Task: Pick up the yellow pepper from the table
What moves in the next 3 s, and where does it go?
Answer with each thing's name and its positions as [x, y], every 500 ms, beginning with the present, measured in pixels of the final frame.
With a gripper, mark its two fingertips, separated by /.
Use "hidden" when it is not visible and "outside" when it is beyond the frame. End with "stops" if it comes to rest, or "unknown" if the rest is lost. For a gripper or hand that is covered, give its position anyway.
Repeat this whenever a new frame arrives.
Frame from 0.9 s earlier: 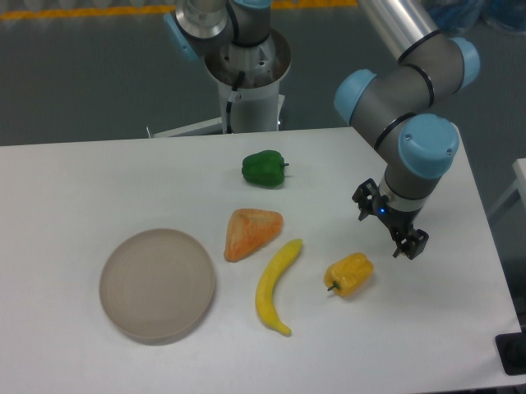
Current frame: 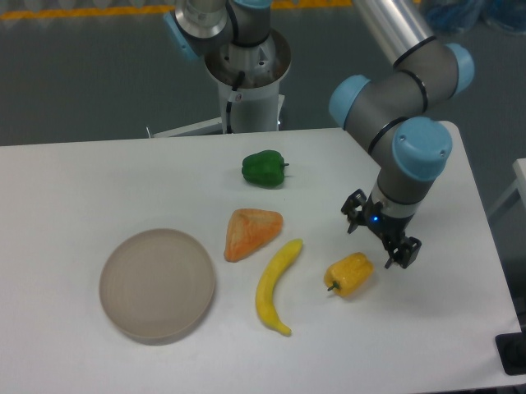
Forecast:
yellow pepper: [349, 274] [349, 274] [349, 274] [349, 274] [352, 270] [372, 250] [397, 235]
gripper: [389, 264]/[354, 232] [367, 284]/[332, 254] [367, 292]/[333, 262] [357, 289]/[325, 259] [348, 286]/[334, 271] [366, 268]/[353, 257] [398, 237]/[390, 230]

